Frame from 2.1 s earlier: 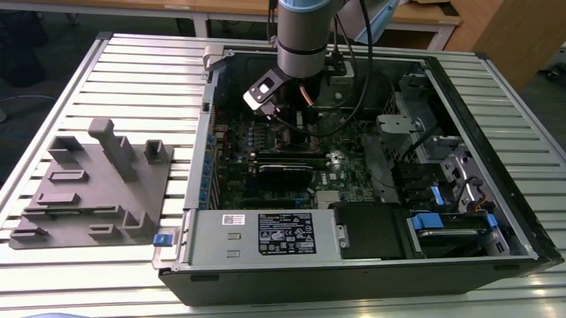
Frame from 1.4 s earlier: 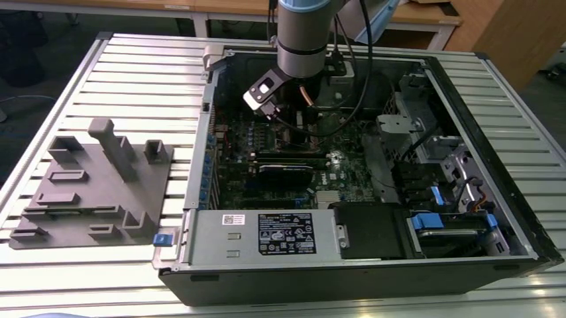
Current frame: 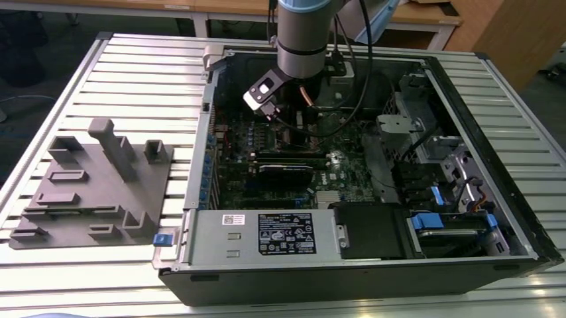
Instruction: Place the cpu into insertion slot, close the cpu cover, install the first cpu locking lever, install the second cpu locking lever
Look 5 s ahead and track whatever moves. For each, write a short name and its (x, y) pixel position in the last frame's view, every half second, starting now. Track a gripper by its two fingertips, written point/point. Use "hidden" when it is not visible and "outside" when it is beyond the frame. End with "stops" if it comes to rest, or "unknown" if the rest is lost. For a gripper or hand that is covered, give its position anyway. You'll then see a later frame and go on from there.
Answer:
gripper: (295, 148)/(293, 130) (295, 146)/(294, 127) (296, 141)/(295, 122) (297, 139)/(295, 120) (297, 138)/(295, 120) (296, 137)/(295, 123) (296, 133)/(296, 127) stops

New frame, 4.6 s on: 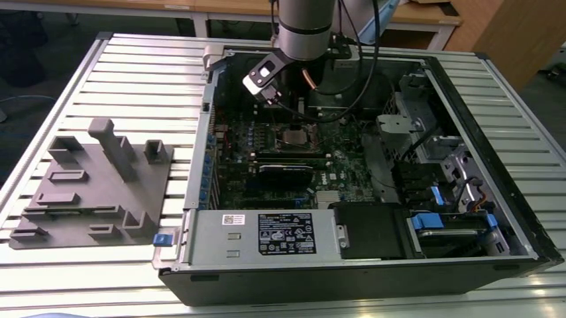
gripper: (296, 129)/(296, 129) (296, 129)/(296, 128) (297, 126)/(297, 126) (297, 121)/(297, 121) (298, 119)/(298, 119) (298, 119)/(298, 119) (298, 119)/(298, 119) (298, 118)/(298, 118) (299, 114)/(299, 114) stops

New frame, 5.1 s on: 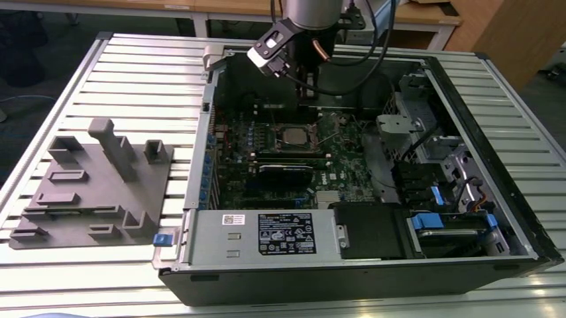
gripper: (302, 112)/(302, 112) (307, 112)/(307, 112) (313, 112)/(313, 112) (320, 112)/(320, 112) (328, 113)/(328, 113) (335, 113)/(335, 113) (343, 113)/(343, 113) (349, 113)/(349, 113) stops

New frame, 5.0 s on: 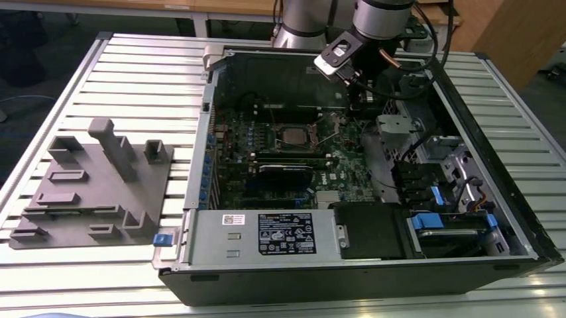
metal cpu cover: (327, 128) (327, 128) (327, 128) (327, 128) (327, 128) (327, 128) (327, 128) (327, 128) (326, 128) (321, 126) (315, 127)
gripper: (352, 116)/(352, 116) (351, 116)/(351, 116) (350, 116)/(350, 116) (349, 118)/(349, 118) (347, 122)/(347, 122) (346, 125)/(346, 125) (345, 126)/(345, 126) (345, 127)/(345, 126) (344, 127)/(344, 126) (338, 126)/(338, 126) (329, 126)/(329, 126)

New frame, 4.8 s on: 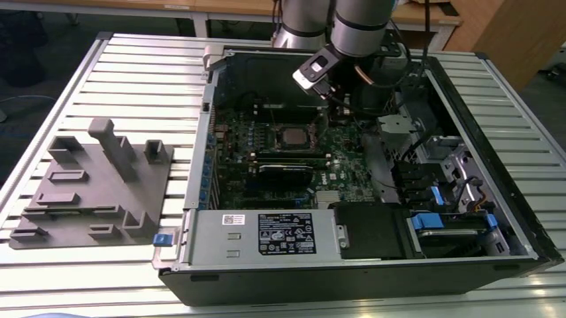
metal cpu cover: (318, 125) (311, 129) (304, 132) (297, 135) stops
gripper: (333, 126)/(333, 126) (324, 126)/(324, 126) (314, 126)/(314, 126) (308, 126)/(308, 126) (307, 126)/(307, 126) (305, 126)/(305, 126) (305, 126)/(305, 126) (303, 126)/(303, 126) (299, 128)/(299, 128) stops

